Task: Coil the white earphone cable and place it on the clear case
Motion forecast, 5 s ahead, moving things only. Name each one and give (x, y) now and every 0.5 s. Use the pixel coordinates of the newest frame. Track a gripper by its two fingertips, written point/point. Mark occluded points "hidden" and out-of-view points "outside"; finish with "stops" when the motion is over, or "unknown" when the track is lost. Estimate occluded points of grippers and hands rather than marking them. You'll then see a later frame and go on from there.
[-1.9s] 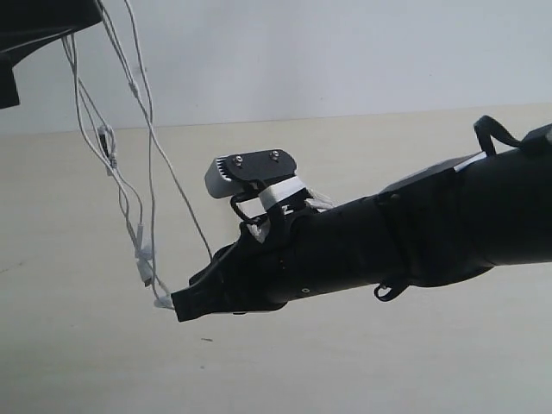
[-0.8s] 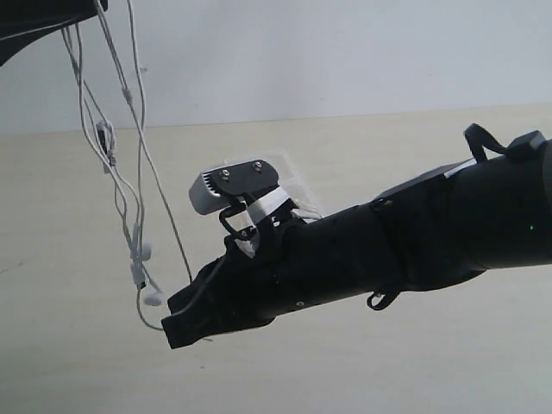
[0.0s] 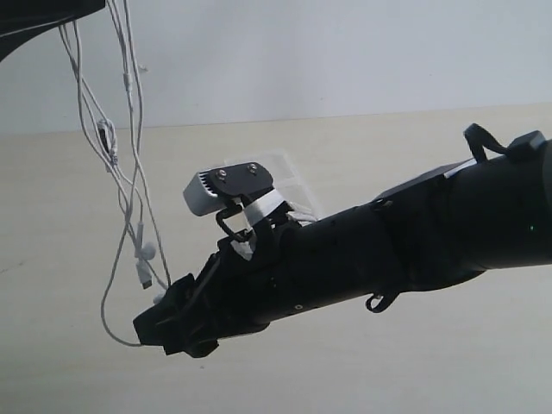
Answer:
white earphone cable: (117, 173) (129, 160) (128, 157) (128, 155) (128, 153) (128, 151) (128, 152) (127, 154) (128, 157) (114, 163) (110, 162)
robot's right gripper: (136, 334)/(184, 305) (165, 326)/(212, 293) (170, 340)/(215, 306) (188, 240)/(236, 207) (192, 204)/(244, 159) (197, 235)/(251, 170) (199, 232)/(260, 155) (173, 177)/(237, 136) (207, 185)/(262, 114) (114, 164)/(171, 90) (65, 211)/(118, 147)

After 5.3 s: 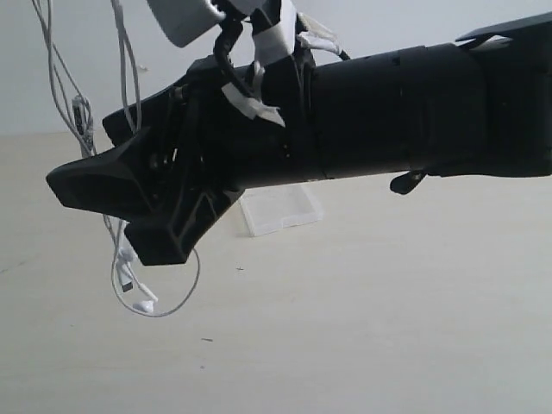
robot's right gripper: (56, 189)/(108, 135) (64, 195)/(99, 158) (68, 191)/(96, 161) (81, 194)/(83, 191) (54, 224)/(105, 167) (73, 196)/(132, 137) (96, 170)/(158, 109) (131, 143)/(151, 122) (128, 133)/(149, 115) (129, 162)/(147, 143) (106, 168)/(132, 142)

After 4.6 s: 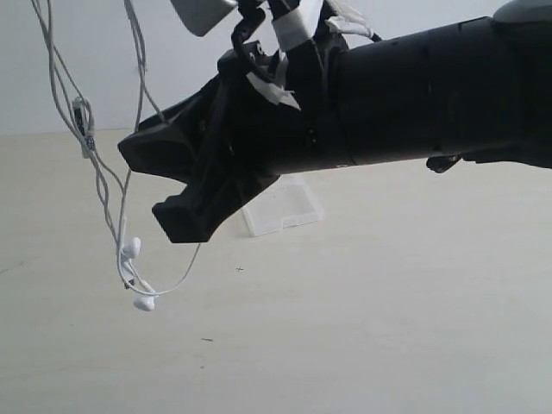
white earphone cable: (116, 158) (114, 159) (112, 160) (113, 160) (114, 160) (116, 158) (119, 157) (122, 158) (124, 159) (129, 165) (137, 173)
robot's left gripper: outside outside outside outside outside outside outside outside outside (42, 55)/(43, 56) (25, 133)/(41, 138)
robot's right gripper: (125, 156)/(144, 138) (96, 179)/(133, 140) (87, 185)/(132, 138) (81, 203)/(125, 159) (79, 206)/(123, 163) (81, 201)/(119, 164) (85, 191)/(113, 164) (101, 179)/(103, 178) (110, 183)/(112, 181) (122, 182)/(123, 180) (135, 182)/(137, 180)

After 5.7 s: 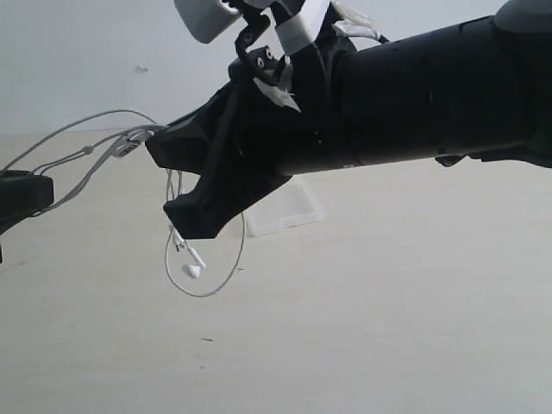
white earphone cable: (147, 185) (149, 177) (151, 168) (151, 177) (151, 181) (146, 190) (150, 206) (157, 232) (164, 259) (155, 231) (139, 212)
robot's left gripper: (33, 182)/(53, 189) (30, 181)/(62, 192) (51, 200)/(80, 217) (73, 215)/(109, 257) (64, 201)/(109, 260) (75, 189)/(118, 243) (68, 192)/(115, 256) outside/(62, 146) (31, 112)/(96, 156) (60, 132)/(110, 190) (83, 159)/(92, 171)
robot's right gripper: (156, 150)/(157, 148) (164, 126)/(166, 124) (166, 121)/(168, 119) (166, 120)/(168, 119) (169, 123)/(170, 122) (169, 135)/(170, 133) (182, 139)/(184, 137) (214, 173)/(215, 171) (188, 215)/(189, 213) (168, 174)/(169, 172) (152, 159)/(154, 157)

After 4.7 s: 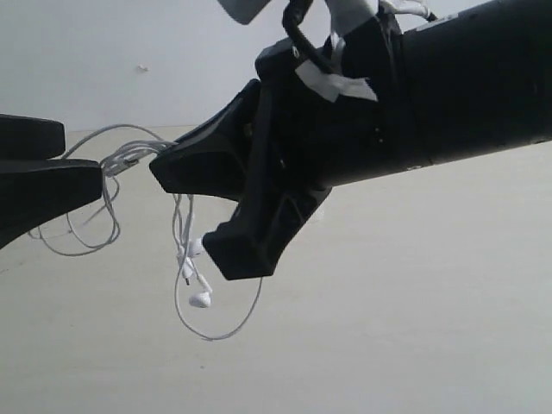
white earphone cable: (151, 220) (133, 206) (119, 179) (106, 160) (101, 157) (104, 149) (115, 148) (129, 154) (138, 160) (159, 155) (210, 148)
robot's left gripper: (65, 137)/(103, 182) (89, 167)/(89, 168) (94, 187)/(94, 187) (116, 187)/(116, 188) (122, 196)/(122, 197) (124, 226)/(125, 227) (117, 195)/(131, 230) (114, 189)/(134, 236) (81, 170)/(114, 222) (66, 170)/(104, 211) (49, 162)/(96, 190)
robot's right gripper: (162, 171)/(164, 169) (147, 153)/(149, 151) (117, 111)/(119, 109) (86, 78)/(88, 77) (78, 78)/(81, 77) (77, 76)/(79, 75) (85, 73)/(87, 72) (118, 92)/(120, 90) (140, 107)/(142, 105) (157, 105)/(159, 104) (193, 96)/(195, 96)

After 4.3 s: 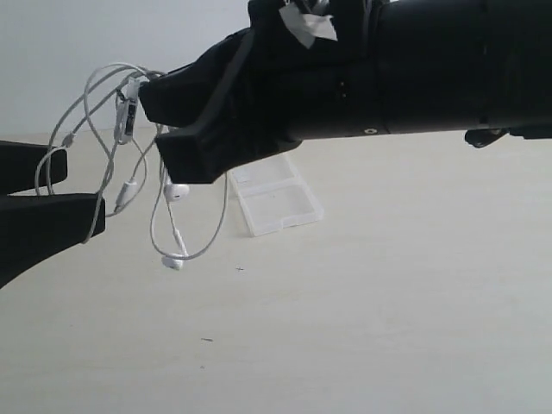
white earphone cable: (138, 158) (190, 151) (241, 144) (272, 123) (251, 121) (269, 145) (271, 163) (273, 178) (276, 183) (287, 193) (290, 195)
robot's left gripper: (70, 164)/(107, 213) (44, 159)/(93, 185) (51, 165)/(97, 194) (59, 171)/(101, 202) (74, 185)/(109, 223) stops
robot's right gripper: (148, 103)/(150, 102) (189, 100)/(191, 99) (229, 109)/(230, 108) (274, 91)/(275, 91) (253, 94)/(254, 94) (269, 120)/(270, 120) (274, 147)/(275, 147) (283, 155)/(284, 154) (276, 162)/(284, 160) (267, 168)/(292, 160) (257, 172)/(301, 156)

